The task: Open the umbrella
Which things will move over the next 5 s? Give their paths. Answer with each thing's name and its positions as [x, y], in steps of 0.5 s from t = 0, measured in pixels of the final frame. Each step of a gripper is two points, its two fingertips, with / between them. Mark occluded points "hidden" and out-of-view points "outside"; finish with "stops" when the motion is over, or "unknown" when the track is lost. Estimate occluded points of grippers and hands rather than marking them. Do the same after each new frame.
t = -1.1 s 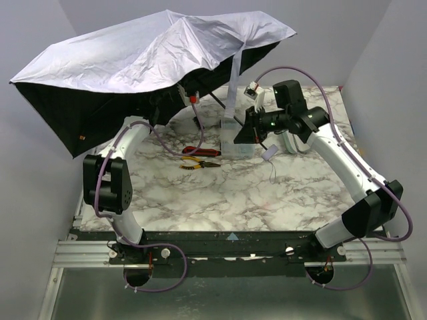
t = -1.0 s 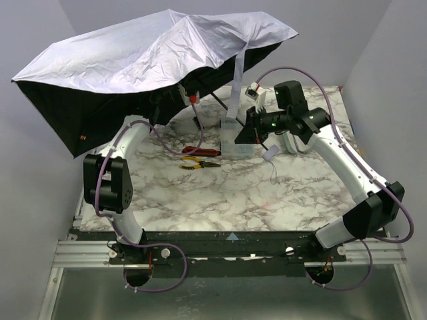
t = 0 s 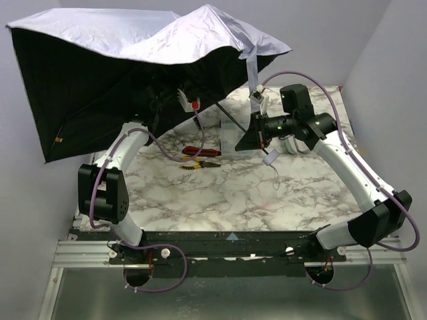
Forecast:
lavender umbrella with black lining: [141, 77] [143, 57] [147, 32] [149, 34] [147, 40] [148, 45] [159, 60] [178, 68] [200, 71] [199, 72] [196, 63]
robot's left gripper: [179, 54]/[179, 65] [172, 62]/[177, 86] [183, 63]/[201, 80] [206, 57]/[218, 53] [214, 44]/[220, 38] [216, 52]/[216, 51] [211, 83]/[212, 82] [214, 101]/[215, 100] [210, 109]/[211, 108] [211, 108]/[212, 107] [214, 100]/[215, 100]
robot's right gripper: [235, 148]/[236, 148] [236, 128]/[237, 128] [234, 113]/[234, 113] [231, 115]/[231, 115] [225, 125]/[225, 124] [231, 127]/[235, 117] [235, 102]/[241, 94] [226, 75]/[232, 69] [267, 49]/[271, 47] [254, 66]/[261, 58] [243, 81]/[250, 70]

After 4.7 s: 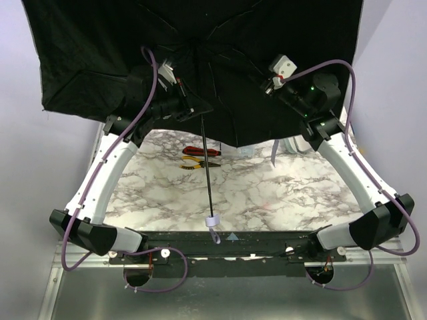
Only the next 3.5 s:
lavender umbrella with black lining: [195, 72] [197, 59] [206, 65] [213, 91] [209, 99] [206, 99] stops
robot's left gripper: [211, 108]/[212, 107] [217, 92]/[218, 92] [227, 96]/[228, 96] [227, 110]/[229, 110] [214, 120]/[229, 123] [196, 135]/[214, 144] [171, 147]/[188, 165] [145, 156]/[164, 173]
robot's right gripper: [249, 73]/[257, 63] [243, 81]/[250, 70] [248, 76]/[256, 69] [254, 91]/[261, 85] [250, 103]/[257, 97] [248, 126]/[257, 112] [253, 158]/[263, 134] [267, 174]/[280, 151]

